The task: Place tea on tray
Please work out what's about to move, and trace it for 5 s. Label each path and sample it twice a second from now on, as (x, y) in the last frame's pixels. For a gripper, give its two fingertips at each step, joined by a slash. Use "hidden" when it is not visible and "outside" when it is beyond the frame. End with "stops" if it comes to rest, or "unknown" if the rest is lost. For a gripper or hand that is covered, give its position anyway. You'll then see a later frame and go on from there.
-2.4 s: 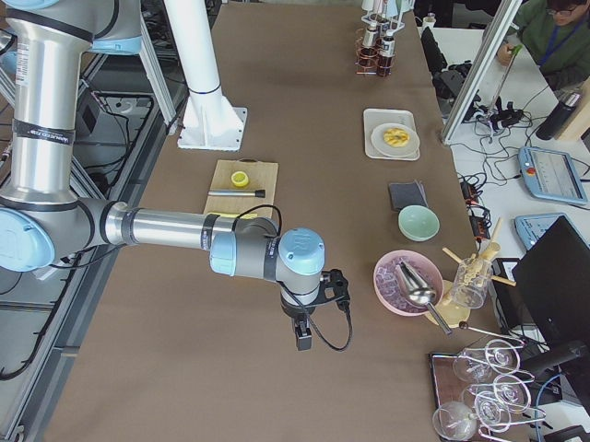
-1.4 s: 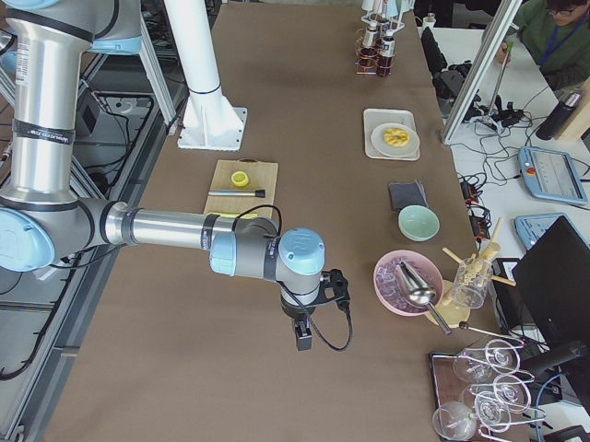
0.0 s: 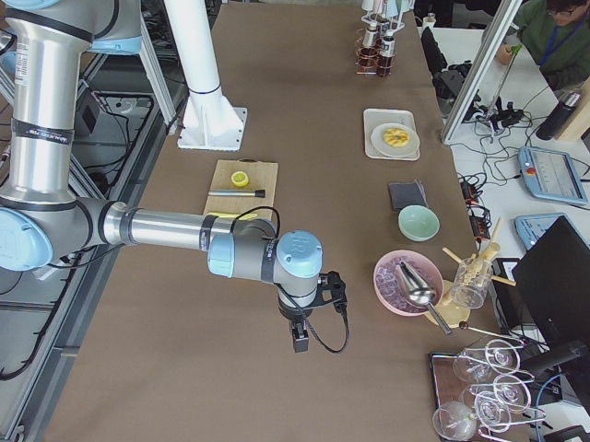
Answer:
robot's left gripper: outside outside outside outside/(343, 0) (349, 6)/(346, 13) (358, 9)/(357, 17) (364, 20)/(363, 29) (371, 23)/(369, 33) (371, 23)/(370, 32) (374, 18)/(373, 27) (375, 20)/(375, 28)

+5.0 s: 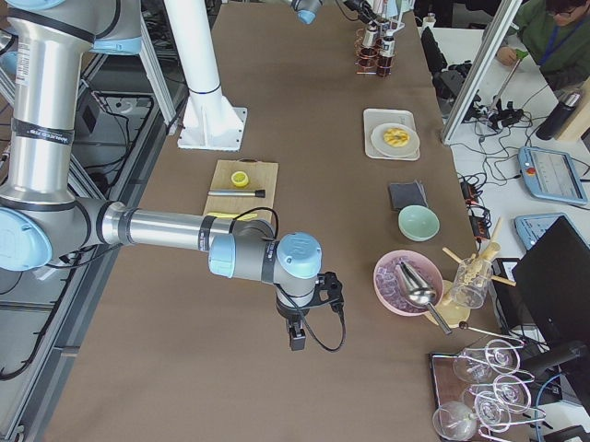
dark tea bottle with white cap: (368, 45) (368, 45) (368, 45) (368, 45) (368, 40) (369, 33) (370, 26) (363, 16) (354, 33) (344, 54) (335, 74)
robot's left gripper: (376, 20)/(375, 28) (376, 22)/(375, 29) (375, 23)/(375, 29) (374, 25)/(374, 31) (373, 27)/(373, 30) (375, 24)/(374, 27) (379, 8)/(378, 10) outside outside (364, 5)/(361, 7) (343, 56)/(339, 58)

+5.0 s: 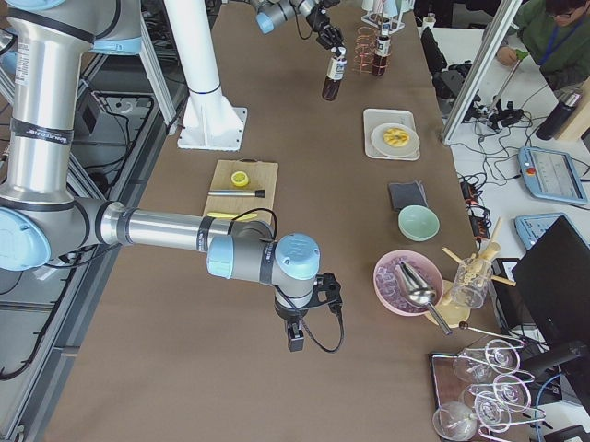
dark tea bottle with white cap: (335, 75) (328, 88) (321, 101) (316, 110) (315, 112) (314, 114) (313, 114) (313, 114) (313, 114) (313, 114) hidden
robot's left gripper: (343, 56)/(339, 59) (323, 84)/(319, 87) (322, 91)/(318, 94) (323, 90)/(318, 94) (325, 87)/(316, 95) (321, 80)/(308, 88) (323, 73)/(309, 77) (344, 56)/(334, 59) (341, 22)/(335, 24) (334, 7)/(328, 12) outside
robot's right gripper: (286, 311)/(293, 344) (287, 311)/(293, 344) (287, 310)/(294, 344) (287, 311)/(293, 344) (286, 311)/(293, 344) (287, 311)/(293, 344) (296, 295)/(305, 327) (307, 273)/(319, 303) (321, 255)/(336, 283) (330, 223)/(346, 249) (339, 176)/(353, 201)

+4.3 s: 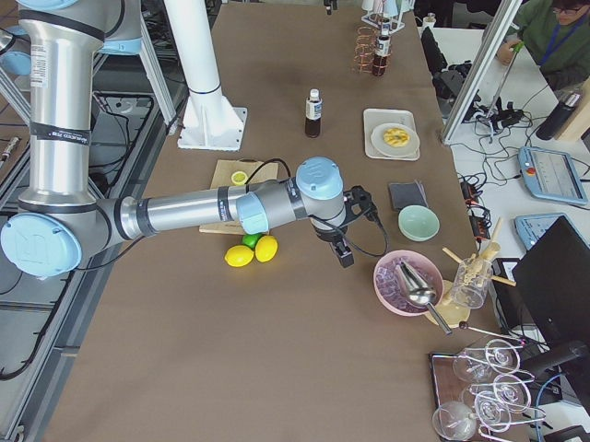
robot's left gripper: (335, 13)/(329, 17) outside/(327, 2) outside stops
robot's right gripper: (329, 235)/(345, 262) (337, 189)/(351, 215) (342, 148)/(356, 170) (323, 111)/(340, 128) (305, 87)/(323, 101) (293, 81)/(309, 93) (297, 82)/(313, 94) (303, 85)/(319, 96) (307, 84)/(322, 95) stops

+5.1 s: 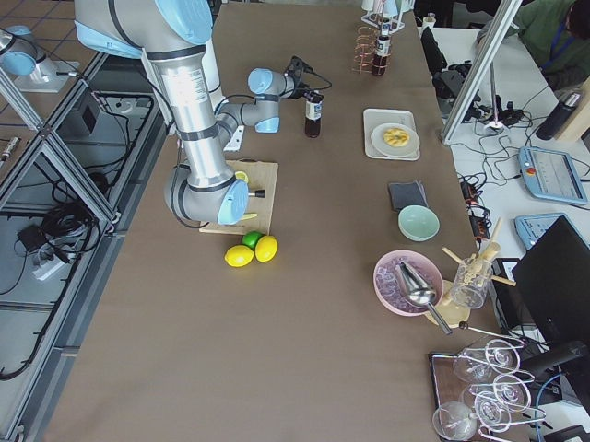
dark tea bottle with white cap: (313, 114) (315, 110) (317, 106) (321, 102) (346, 95) (371, 87) (382, 92) (387, 98) stops
robot's right gripper: (309, 88)/(323, 98) (310, 89)/(322, 98) (315, 90)/(320, 93) (321, 78)/(327, 82) (345, 62)/(350, 66) (377, 62)/(381, 66) (392, 67)/(396, 72) (395, 76)/(398, 81) (395, 75)/(399, 81) (394, 61)/(403, 75) (395, 49)/(404, 66)

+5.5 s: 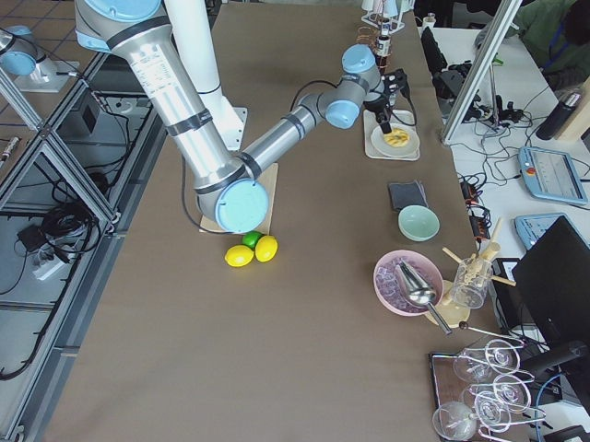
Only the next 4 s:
robot's right gripper: (382, 114)/(389, 135) (348, 224)/(353, 250) (295, 317)/(287, 349) (280, 340)/(273, 375) (307, 310)/(306, 343) (315, 289)/(313, 321) (311, 292)/(309, 324) stops

